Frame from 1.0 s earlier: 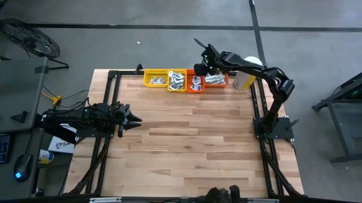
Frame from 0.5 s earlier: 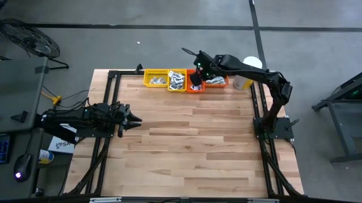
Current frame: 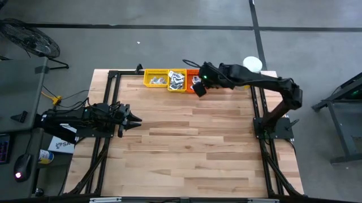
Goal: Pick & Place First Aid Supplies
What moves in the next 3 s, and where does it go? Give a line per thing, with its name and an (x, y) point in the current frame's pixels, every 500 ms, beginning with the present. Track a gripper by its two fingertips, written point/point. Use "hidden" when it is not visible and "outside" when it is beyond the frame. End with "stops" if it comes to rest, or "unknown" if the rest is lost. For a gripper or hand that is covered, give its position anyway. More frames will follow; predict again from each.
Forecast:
robot's right gripper: (205, 80)/(205, 80) (204, 88)/(204, 88) (219, 96)/(219, 96) (226, 99)/(226, 99) (227, 104)/(227, 104) (227, 107)/(227, 107) (227, 107)/(227, 107)

